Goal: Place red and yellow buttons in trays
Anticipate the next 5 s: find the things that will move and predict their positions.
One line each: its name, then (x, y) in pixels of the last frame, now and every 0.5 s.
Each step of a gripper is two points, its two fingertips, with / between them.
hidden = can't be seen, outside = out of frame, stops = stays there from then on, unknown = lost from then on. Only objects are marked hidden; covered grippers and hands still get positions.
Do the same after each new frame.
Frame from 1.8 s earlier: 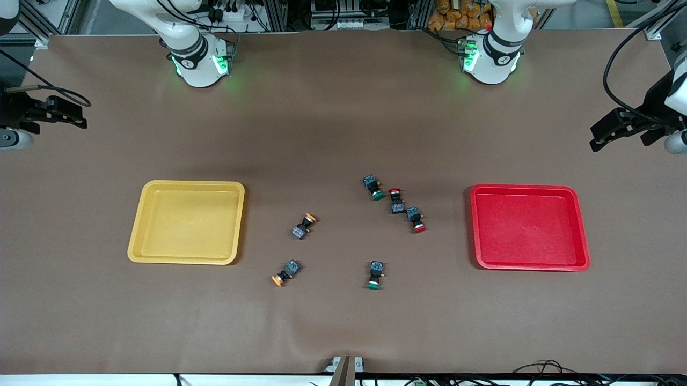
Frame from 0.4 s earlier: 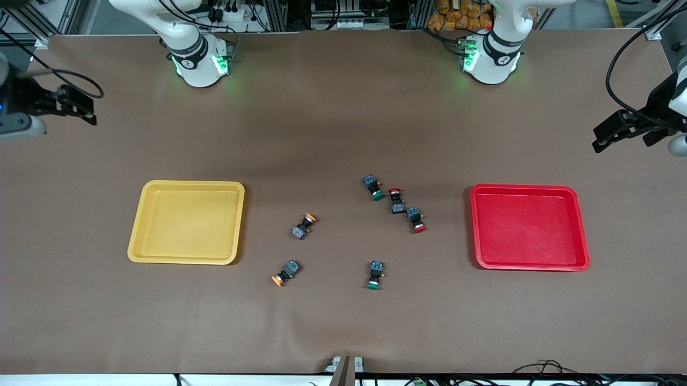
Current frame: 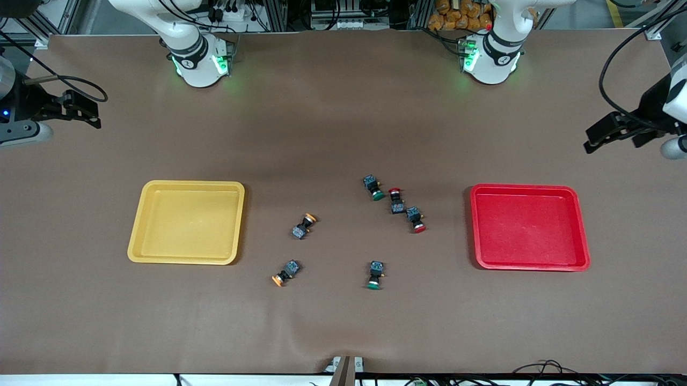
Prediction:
yellow push button: (304, 226) (304, 226) (304, 226) (304, 226) (304, 226) (304, 226) (303, 227) hidden hidden (158, 167) (137, 194)
red push button: (415, 220) (415, 220) (415, 220) (415, 220) (415, 220) (415, 220) hidden hidden hidden (569, 207) (570, 216)
robot's left gripper: (588, 151)/(632, 145) (538, 172)/(577, 164) (482, 193)/(517, 184) (439, 203)/(471, 193) (422, 218)/(451, 209) (408, 226)/(435, 216) (405, 225)/(430, 215) (409, 220)/(421, 215) (436, 214)/(449, 208) (537, 204)/(553, 203) (570, 213)/(585, 214)
robot's right gripper: (54, 133)/(99, 125) (89, 137)/(132, 129) (183, 130)/(224, 129) (241, 153)/(280, 156) (272, 203)/(304, 208) (287, 221)/(315, 226) (292, 218)/(312, 222) (296, 219)/(305, 222) (266, 179)/(277, 182) (184, 148)/(197, 150) (121, 188)/(133, 188)

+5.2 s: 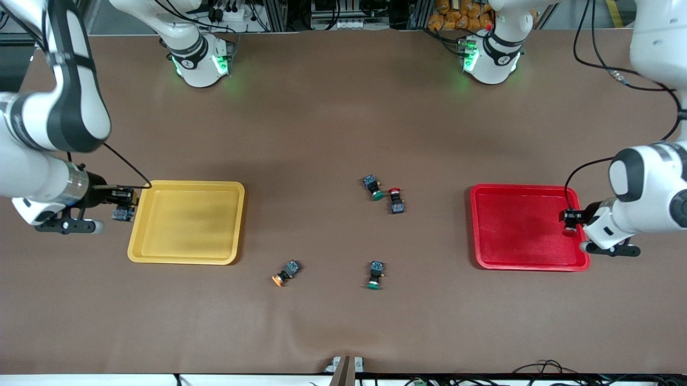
yellow push button: (124, 209) (148, 222) (163, 226) stops
yellow push button: (286, 273) (286, 273) (286, 273) (286, 273) (286, 273) (286, 273) (285, 274) (284, 274) (283, 274) (263, 246) (185, 191)
red push button: (570, 222) (561, 225) (552, 227) (552, 227) hidden hidden (552, 227) stops
robot's left gripper: (561, 220)/(576, 221) (552, 223)/(570, 223) (549, 223)/(578, 224) (543, 215)/(575, 215) (491, 209)/(523, 203) (429, 210)/(458, 200) (398, 210)/(425, 200) (385, 209)/(411, 199) (387, 211)/(412, 201) (384, 208)/(410, 199) (388, 207)/(403, 202)
robot's right gripper: (125, 202)/(136, 202) (148, 217)/(158, 217) (157, 221)/(170, 221) (134, 210)/(164, 209) (169, 184)/(203, 188) (254, 227)/(278, 246) (281, 250)/(294, 274) (279, 260)/(290, 283) (283, 269)/(288, 281) (265, 243)/(273, 256) (181, 181)/(195, 192)

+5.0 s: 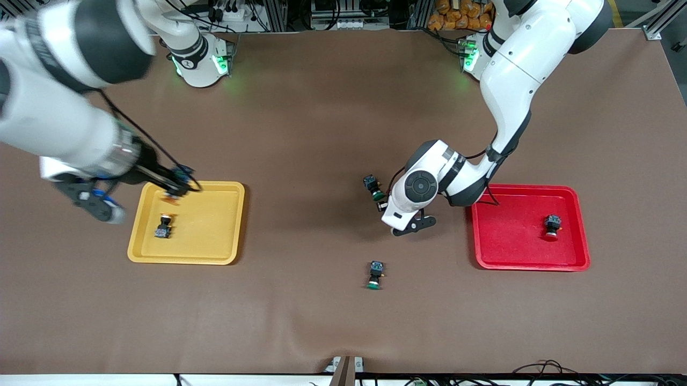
yellow push button: (177, 186) (156, 200) (176, 212) (200, 220) (205, 223) stops
red push button: hidden (409, 202) (450, 197) (512, 209) (521, 215) (516, 219) stops
robot's left gripper: (388, 207)/(402, 202) (399, 211)/(412, 206) (447, 202)/(461, 198) (516, 211)/(531, 210) (509, 219)/(523, 219) (511, 221)/(525, 221) (513, 223)/(543, 224) (550, 192)/(589, 190) (595, 160)/(642, 156) (586, 159)/(632, 156) (582, 149)/(630, 145)
robot's right gripper: (173, 180)/(188, 190) (142, 195)/(158, 200) (170, 210)/(184, 213) (197, 220)/(209, 223) (195, 220)/(216, 224) (170, 216)/(200, 219) (106, 199)/(141, 197) (64, 178)/(105, 172) (31, 146)/(74, 140) (37, 145)/(80, 139) (38, 143)/(80, 137)

